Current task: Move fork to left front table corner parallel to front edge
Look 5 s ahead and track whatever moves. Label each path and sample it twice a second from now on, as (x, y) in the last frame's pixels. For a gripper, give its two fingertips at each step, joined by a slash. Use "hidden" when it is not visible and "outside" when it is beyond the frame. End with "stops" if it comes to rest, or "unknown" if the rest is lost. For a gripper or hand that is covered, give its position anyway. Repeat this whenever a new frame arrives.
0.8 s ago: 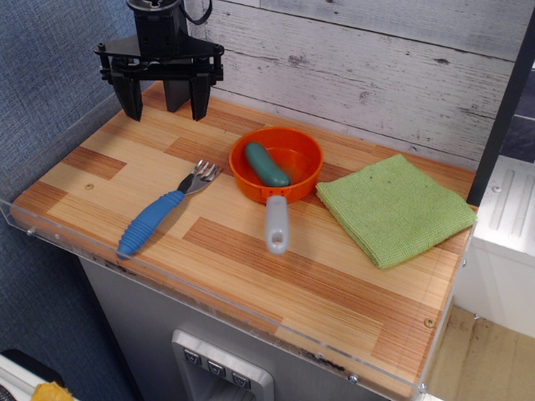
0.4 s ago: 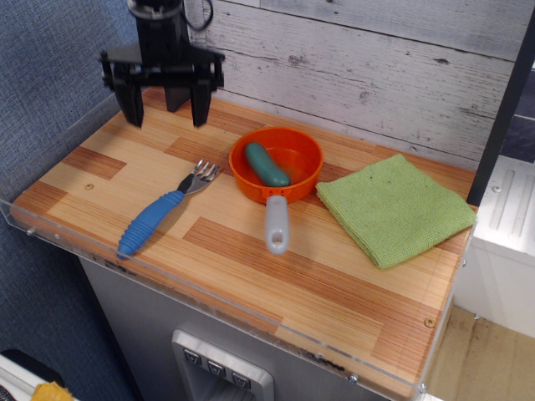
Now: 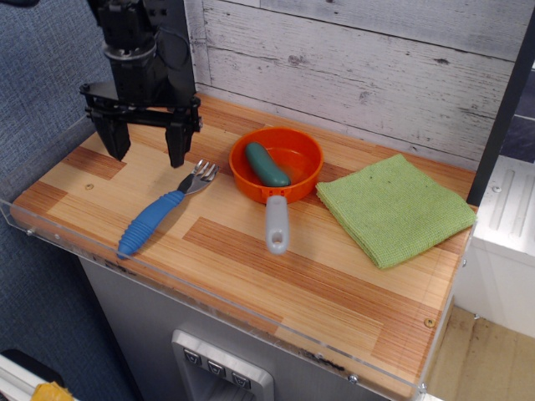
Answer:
fork with blue handle: (163, 208) (163, 208) (163, 208) (159, 201) (152, 188) (145, 175) (152, 164) (180, 189) (238, 231) (280, 264) (307, 290)
black robot gripper: (120, 160)/(176, 166) (124, 185)/(176, 200) (132, 197)/(177, 215) (133, 196)/(173, 212) (130, 188)/(167, 195) (126, 179)/(160, 179) (131, 172)/(164, 162) (160, 203)/(188, 186) (219, 248)/(241, 226) (263, 283)/(281, 258) (291, 309)/(307, 282)

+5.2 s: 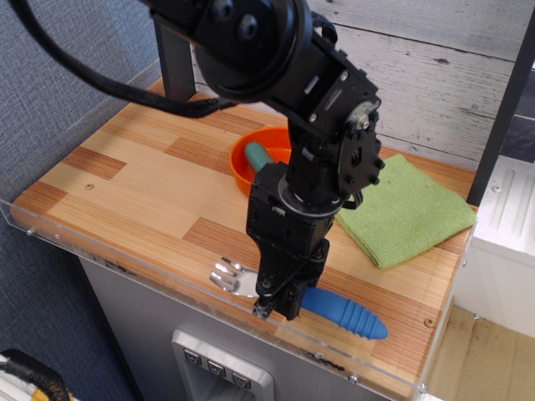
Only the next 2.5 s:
fork with blue handle: (303, 299) (312, 306) (315, 309) stops
black robot gripper: (289, 319)/(305, 292) (298, 326)/(315, 297) (299, 330)/(324, 291) (299, 330)/(334, 284) (293, 311)/(343, 269) (264, 257)/(334, 243)

